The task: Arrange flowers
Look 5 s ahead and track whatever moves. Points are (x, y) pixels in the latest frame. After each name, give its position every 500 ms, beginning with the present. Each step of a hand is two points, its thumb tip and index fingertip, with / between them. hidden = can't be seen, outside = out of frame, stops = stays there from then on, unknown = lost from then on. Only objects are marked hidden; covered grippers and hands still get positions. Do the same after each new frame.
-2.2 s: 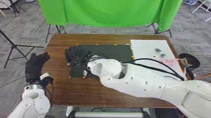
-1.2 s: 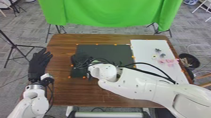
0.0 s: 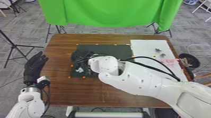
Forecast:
small pink flower: (162, 61) hidden (162, 61) hidden hidden hidden hidden (117, 44) (82, 50) (79, 57) (84, 57)
left hand: (47, 59)/(45, 56) (46, 59)/(44, 56) (46, 60)/(44, 57) (50, 61)/(48, 58) (53, 62)/(50, 59) (53, 62)/(50, 59) (52, 62)/(49, 59) (50, 62)/(47, 59) (52, 60)/(50, 57) (52, 59)/(49, 56) (53, 57)/(50, 54)
right hand: (77, 66)/(74, 63) (98, 45)/(98, 35) (138, 44)/(143, 34) (155, 57)/(161, 49) (155, 63)/(160, 57) (157, 66)/(161, 62) (143, 59)/(146, 56) (117, 46)/(119, 43) (83, 52)/(82, 49) (80, 58)/(78, 55) (86, 58)/(84, 55)

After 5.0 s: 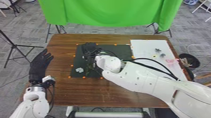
large pink lily: (171, 62) (171, 62) (171, 62) (171, 62) (171, 62) (171, 62) (169, 60) (165, 48) (127, 40) (90, 54) (90, 63)
left hand: (53, 57)/(50, 54) (53, 57)/(50, 53) (53, 58)/(50, 55) (52, 60)/(50, 57) (53, 62)/(50, 59) (55, 62)/(52, 59) (55, 63)/(52, 60) (55, 63)/(52, 60) (55, 62)/(52, 60) stops
right hand: (86, 58)/(84, 55) (88, 59)/(85, 56) (116, 56)/(118, 50) (145, 52)/(152, 43) (167, 53)/(178, 42) (167, 65)/(175, 59) (170, 64)/(174, 60) (167, 51)/(171, 48) (131, 41)/(134, 37) (95, 53)/(95, 49) (95, 62)/(94, 58)

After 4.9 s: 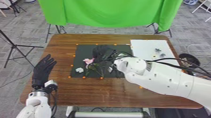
large pink lily: (89, 62) (93, 64) (94, 63) (95, 61) (93, 61) (91, 64) (92, 66) (94, 66) stops
right hand: (94, 62)/(93, 58) (97, 64)/(96, 60) (99, 63)/(98, 59) (100, 61)/(98, 57) (97, 61)/(96, 57) (95, 63)/(94, 59) (97, 65)/(96, 60) (100, 64)/(98, 57) (102, 55)/(101, 46) (109, 51)/(111, 42) (125, 54)/(128, 45)

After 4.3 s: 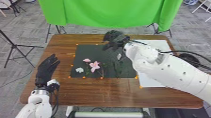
white flower with yellow-green centre: hidden hidden hidden (154, 57) (152, 56) (150, 55) (126, 55) (103, 55) (102, 58) (102, 60) (103, 61)
left hand: (60, 62)/(57, 58) (59, 62)/(56, 58) (59, 62)/(56, 58) (58, 61)/(55, 58) (54, 61)/(51, 58) (50, 60)/(48, 57) (49, 59)/(46, 57) (49, 59)/(46, 56) (49, 59)/(46, 56) stops
right hand: (103, 49)/(104, 40) (119, 53)/(121, 44) (135, 56)/(139, 48) (148, 59)/(153, 51) (149, 58)/(150, 52) (151, 57)/(147, 53) (129, 56)/(123, 53) (106, 55)/(100, 53) (105, 57)/(99, 56) (104, 59)/(99, 58) (107, 61)/(101, 60)

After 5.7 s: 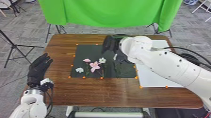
round blue flower: hidden (164, 57) (164, 57) (164, 57) hidden hidden hidden (119, 58) (118, 60) stops
right hand: (112, 51)/(102, 52) (136, 33)/(144, 18) (159, 53)/(168, 43) (156, 57)/(165, 49) (162, 62)/(159, 61) (153, 56)/(150, 54) (131, 52)/(128, 52) (120, 57)/(116, 57) (120, 60)/(116, 59) (120, 53)/(118, 48) (138, 47)/(142, 39)

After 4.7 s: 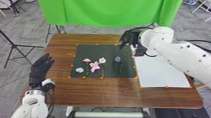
dark grey-blue flower: hidden (158, 50) (158, 50) (154, 46) (150, 43) (143, 47) (134, 56) (126, 64) (126, 67) stops
right hand: (120, 48)/(120, 41) (150, 47)/(157, 38) (151, 50)/(158, 44) (150, 47)/(154, 42) (148, 43)/(151, 40) (142, 47)/(144, 45) (134, 57)/(134, 53) (127, 65)/(126, 61) (126, 68)/(126, 64) (127, 67)/(125, 62) (127, 62)/(126, 53)

